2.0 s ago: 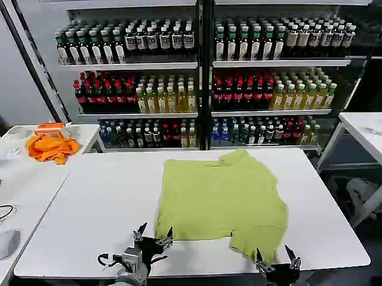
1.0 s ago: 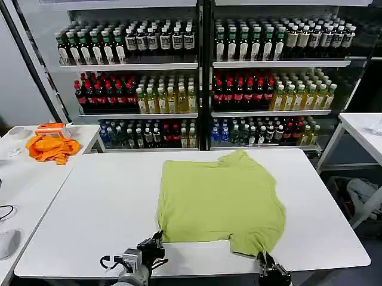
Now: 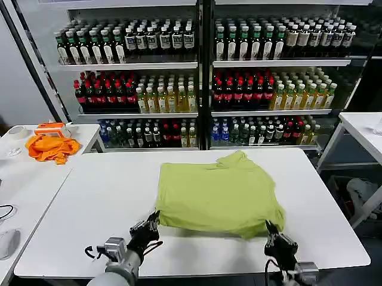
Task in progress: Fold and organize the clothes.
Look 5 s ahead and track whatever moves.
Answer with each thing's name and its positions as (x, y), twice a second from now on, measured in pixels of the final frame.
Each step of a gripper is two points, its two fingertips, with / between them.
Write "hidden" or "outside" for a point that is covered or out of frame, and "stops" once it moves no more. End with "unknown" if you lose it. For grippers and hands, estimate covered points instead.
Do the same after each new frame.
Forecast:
light green T-shirt: (219, 197) (218, 189) (218, 188) (219, 188) (220, 188) (221, 188) (222, 192) (221, 199) (218, 208) (215, 218) (215, 218)
robot's left gripper: (157, 211)/(159, 211) (161, 195)/(163, 195) (155, 191)/(174, 192) (151, 199)/(171, 199) (163, 204)/(164, 204) (165, 208)/(165, 208) (165, 212)/(165, 212) (159, 224)/(160, 224) (134, 237)/(156, 239) (123, 224)/(146, 227) (133, 205)/(153, 207)
robot's right gripper: (266, 213)/(266, 213) (264, 195)/(264, 195) (250, 197)/(269, 193) (262, 210)/(283, 208) (278, 219)/(280, 219) (281, 221)/(281, 221) (282, 224)/(282, 224) (285, 239)/(285, 239) (275, 249)/(299, 248) (284, 231)/(310, 229) (280, 204)/(303, 203)

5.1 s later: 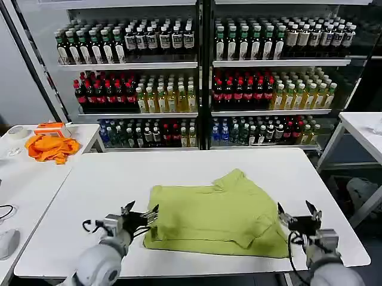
light green T-shirt: (215, 218) (215, 218) (213, 218) (209, 216) (205, 215) (205, 214) (205, 216) (205, 222) (205, 226) stops
robot's left gripper: (137, 202)/(157, 204) (151, 190)/(169, 192) (153, 186)/(170, 188) (158, 189)/(159, 189) (156, 192)/(157, 192) (155, 187)/(155, 187) (152, 186)/(153, 186) (150, 200)/(151, 200) (139, 204)/(158, 208) (134, 207)/(154, 208) (139, 218)/(157, 217)
robot's right gripper: (278, 199)/(300, 197) (251, 177)/(270, 176) (232, 177)/(249, 176) (234, 183)/(234, 183) (234, 183)/(234, 183) (238, 177)/(238, 177) (242, 183)/(242, 183) (246, 204)/(246, 204) (240, 214)/(261, 212) (247, 221)/(269, 219) (247, 224)/(269, 223)

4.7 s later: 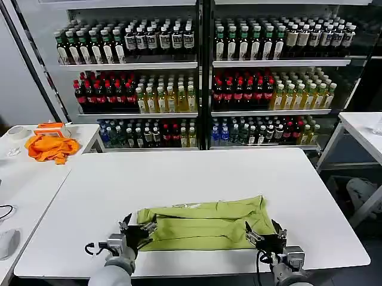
light green T-shirt: (205, 226) (205, 226) (206, 226) (201, 225) (178, 220) (170, 216) (182, 216) (189, 217) stops
robot's left gripper: (134, 213)/(155, 213) (147, 220)/(150, 219) (146, 221)/(146, 221) (142, 219)/(143, 219) (119, 201)/(119, 201) (117, 183)/(117, 183) (164, 186)/(164, 186) (182, 197)/(197, 190) (197, 199)/(213, 193) (155, 200)/(172, 194) (148, 212)/(164, 207)
robot's right gripper: (247, 223)/(269, 222) (248, 225)/(270, 223) (249, 226)/(271, 224) (249, 226)/(272, 225) (251, 224)/(273, 223) (255, 219)/(277, 218) (258, 215)/(281, 213) (257, 213)/(279, 211) stops

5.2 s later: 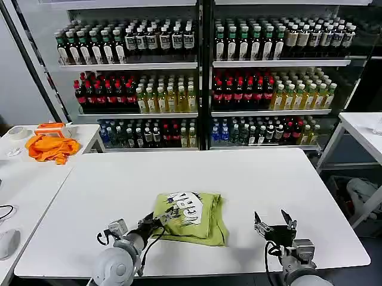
light green T-shirt: (189, 218) (189, 217) (189, 216) (177, 214) (105, 194) (96, 195) (138, 204) (161, 212) (164, 214) stops
robot's left gripper: (155, 214)/(171, 209) (167, 208)/(169, 207) (164, 201)/(165, 200) (155, 198)/(156, 197) (91, 174)/(91, 173) (105, 177)/(105, 176) (161, 194)/(163, 194) (188, 204)/(208, 206) (154, 202)/(173, 200) (124, 205)/(143, 199) (118, 206)/(138, 200)
robot's right gripper: (256, 213)/(279, 212) (259, 215)/(281, 214) (257, 216)/(280, 215) (257, 214)/(280, 213) (251, 209)/(273, 207) (250, 209)/(273, 207) (256, 207)/(279, 205) (247, 204)/(268, 203) (211, 209)/(231, 207) (185, 215)/(202, 214) (192, 209)/(192, 209)

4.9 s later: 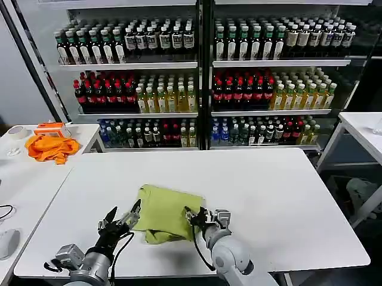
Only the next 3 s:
light green T-shirt: (164, 214) (170, 212) (194, 201) (201, 199) (203, 199) stops
robot's right gripper: (192, 210)/(192, 210) (199, 203)/(199, 203) (221, 191)/(221, 191) (229, 178)/(247, 174) (244, 185)/(265, 182) (250, 198)/(274, 194) (252, 201)/(276, 197)

